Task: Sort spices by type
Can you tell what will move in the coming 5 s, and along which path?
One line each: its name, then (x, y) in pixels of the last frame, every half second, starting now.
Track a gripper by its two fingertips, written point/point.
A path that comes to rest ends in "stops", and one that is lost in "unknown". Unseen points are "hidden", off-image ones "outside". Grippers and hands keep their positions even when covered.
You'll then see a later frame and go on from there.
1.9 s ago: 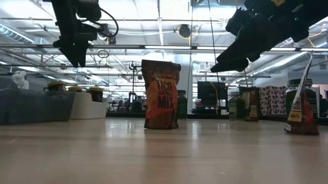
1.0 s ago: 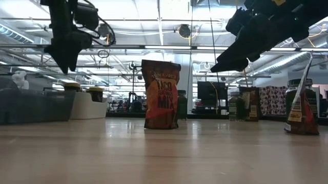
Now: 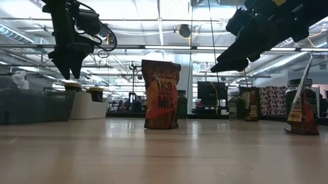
robot's left gripper: (68, 80)/(78, 79) (70, 90)/(79, 91) (70, 91)/(77, 92) (73, 89)/(79, 90) (74, 86)/(82, 88) (76, 90)/(84, 91) (75, 92)/(84, 94) (75, 87)/(84, 88) (81, 69)/(89, 67) (135, 55)/(136, 52) (159, 75)/(159, 77)

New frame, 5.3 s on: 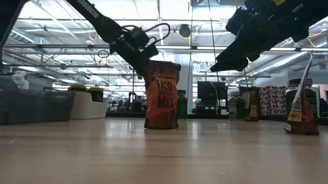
orange taco seasoning packet: hidden hidden hidden hidden hidden hidden (107, 48) (59, 63) (57, 75) (54, 84) (55, 86)
robot's left gripper: (162, 82)/(162, 82) (164, 98)/(164, 98) (164, 100)/(164, 100) (163, 101)/(163, 101) (160, 102)/(160, 102) (147, 72)/(147, 72) (99, 48)/(99, 48) (53, 60)/(53, 60) (52, 72)/(52, 72) (50, 82)/(50, 82) (51, 84)/(51, 84)
robot's right gripper: (216, 60)/(211, 70) (216, 61)/(211, 70) (217, 61)/(211, 70) (217, 61)/(211, 70) (216, 61)/(211, 70) (216, 61)/(211, 69) (215, 66)/(210, 74) (208, 64)/(204, 72) (206, 60)/(202, 70) stops

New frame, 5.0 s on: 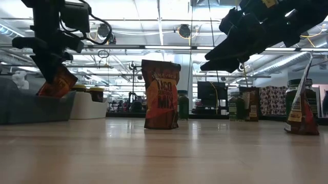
orange taco seasoning packet: (55, 86) (52, 95) stops
orange taco seasoning packet: (161, 95) (161, 95) (161, 95) (161, 95) (161, 95) (161, 95) (161, 95) (161, 95) (161, 95) (162, 94) (155, 83)
robot's left gripper: (51, 84)/(51, 84) (54, 84)/(51, 84) (61, 74)/(57, 74) (98, 26)/(95, 21) (106, 27)/(100, 19) (122, 54)/(117, 47) (144, 39)/(136, 22) (160, 60)/(156, 47) (158, 74)/(155, 67) (155, 76)/(154, 73) (150, 64)/(150, 64)

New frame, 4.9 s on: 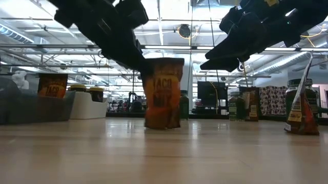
orange taco seasoning packet: (162, 93) (124, 44) (69, 57) (50, 72) (44, 84) (43, 89) (44, 93) (36, 95) (36, 95) (39, 95) (42, 95)
robot's left gripper: (153, 71)/(153, 71) (118, 27)/(118, 27) (63, 43)/(63, 43) (45, 65)/(45, 65) (45, 72)/(45, 72) (42, 73)/(42, 73) (49, 74)/(46, 74) (49, 74)/(46, 74) (45, 74)/(44, 74) stops

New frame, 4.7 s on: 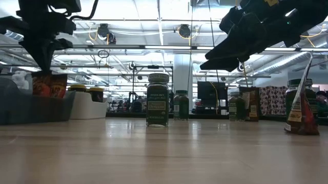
robot's left gripper: (47, 72)/(47, 72) (51, 73)/(49, 73) (54, 73)/(51, 73) (65, 70)/(60, 72) (73, 63)/(67, 65) (120, 23)/(115, 15) (148, 17)/(141, 8) outside (198, 6)/outside (165, 30)/(163, 25) (139, 12)/(139, 7)
robot's right gripper: (205, 58)/(201, 67) (205, 58)/(201, 67) (205, 58)/(201, 67) (205, 58)/(201, 67) (205, 58)/(201, 67) (205, 58)/(201, 67) (205, 58)/(201, 67) (202, 64)/(202, 70) (206, 44)/(210, 50) (232, 41)/(240, 43) (246, 58)/(254, 58)

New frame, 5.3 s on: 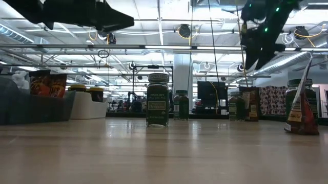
orange taco seasoning packet: (250, 104) (250, 104) (250, 104) (250, 104) (257, 104) (267, 105) stops
robot's left gripper: (134, 23)/(134, 19) (134, 29)/(132, 26) stops
robot's right gripper: (246, 70)/(255, 70) (248, 87)/(258, 87) (249, 95)/(256, 95) (253, 96)/(255, 96) (258, 92)/(258, 92) (254, 76)/(254, 76) (257, 78)/(258, 78) (262, 84)/(274, 84) (261, 105)/(275, 105) (260, 109)/(271, 109) (264, 110)/(267, 110)

